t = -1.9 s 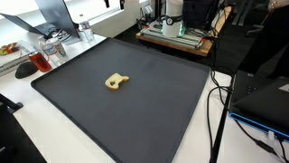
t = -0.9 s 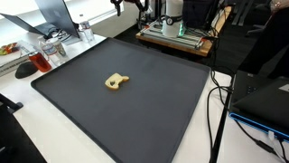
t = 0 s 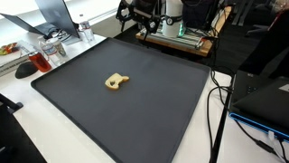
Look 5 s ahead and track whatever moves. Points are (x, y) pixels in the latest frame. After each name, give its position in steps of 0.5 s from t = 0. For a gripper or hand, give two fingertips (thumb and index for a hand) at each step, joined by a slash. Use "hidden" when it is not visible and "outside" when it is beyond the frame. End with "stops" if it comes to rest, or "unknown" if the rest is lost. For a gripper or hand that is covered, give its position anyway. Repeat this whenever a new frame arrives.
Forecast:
operator's hand holding a controller: outside outside outside outside outside (284, 28)/(277, 33) (273, 25)/(262, 33) (260, 20)/(249, 29) (253, 12)/(243, 19) (248, 5)/(239, 10) (247, 2)/(238, 6)
gripper: (122, 30)/(143, 39) (118, 42)/(138, 52) (113, 48)/(132, 61) (112, 57)/(130, 70) (110, 65)/(127, 77) (102, 66)/(117, 76) (92, 66)/(105, 74) (86, 68)/(98, 73) (86, 69)/(97, 71) (87, 64)/(98, 62) (92, 60)/(101, 58)

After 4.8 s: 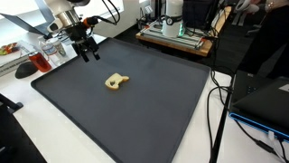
operator's hand holding a controller: (247, 2)/(238, 6) outside outside outside outside outside (282, 13)/(272, 17) outside outside outside outside
gripper: (89, 61)/(98, 60) (98, 57)/(107, 54) (106, 49)/(116, 45) (113, 40)/(125, 40) (119, 32)/(131, 35) (119, 37)/(131, 42) (114, 56)/(124, 62) (112, 64)/(120, 71) (111, 64)/(117, 72) (110, 68)/(114, 77) (109, 72)/(113, 82)

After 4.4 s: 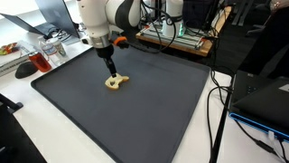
gripper: (110, 67)/(114, 76) (110, 71)/(113, 81) (110, 73)/(113, 83) (110, 75)/(113, 83) (110, 78)/(111, 81) (111, 80)/(111, 80) (111, 80)/(111, 80) (111, 80)/(111, 80) (111, 80)/(111, 80) (109, 77)/(111, 82) (106, 71)/(110, 81)

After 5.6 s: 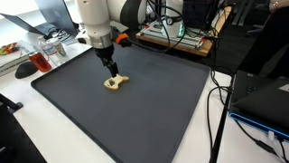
gripper: (106, 66)/(114, 76) (111, 65)/(123, 77) (115, 64)/(128, 76) (115, 66)/(129, 78) (112, 65)/(126, 78) (104, 69)/(117, 82) (94, 71)/(104, 83) (87, 69)/(94, 79) (85, 68)/(89, 75) (85, 70)/(87, 74) (90, 72)/(92, 74)

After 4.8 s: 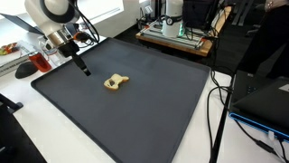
gripper: (88, 72)/(90, 75) (92, 68)/(95, 70) (103, 61)/(106, 60) (113, 52)/(118, 50) (119, 48)/(123, 49) (125, 47)/(130, 52) (127, 43)/(135, 49) (128, 41)/(139, 49) (120, 50)/(129, 60) (113, 59)/(117, 69) (113, 67)/(114, 77)

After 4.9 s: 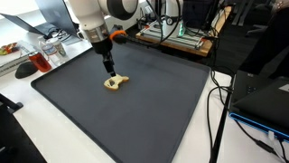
gripper: (112, 65)/(114, 75) (115, 71)/(114, 81) (118, 71)/(116, 81) (118, 71)/(115, 81) (118, 72)/(113, 81) (119, 74)/(114, 82) (117, 76)/(115, 80) stops

